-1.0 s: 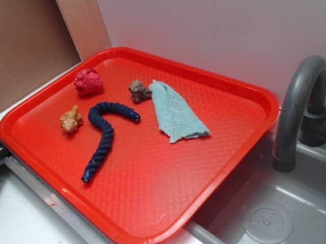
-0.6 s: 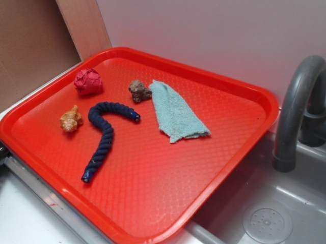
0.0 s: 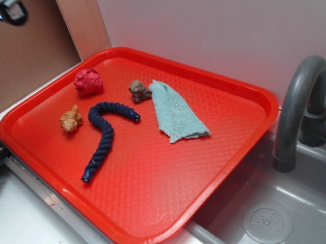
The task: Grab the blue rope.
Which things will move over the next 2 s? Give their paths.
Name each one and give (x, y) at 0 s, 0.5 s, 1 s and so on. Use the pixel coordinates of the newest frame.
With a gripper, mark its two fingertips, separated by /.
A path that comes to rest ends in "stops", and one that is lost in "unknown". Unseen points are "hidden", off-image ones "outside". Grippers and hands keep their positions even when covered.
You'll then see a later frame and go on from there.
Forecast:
crumpled red paper ball: (88, 82) (88, 82) (88, 82) (96, 83) (103, 83)
robot's right gripper: outside/(12, 7) (52, 43)/(71, 49) (75, 70)/(97, 78) (74, 91)/(95, 99) (88, 99)/(106, 107)

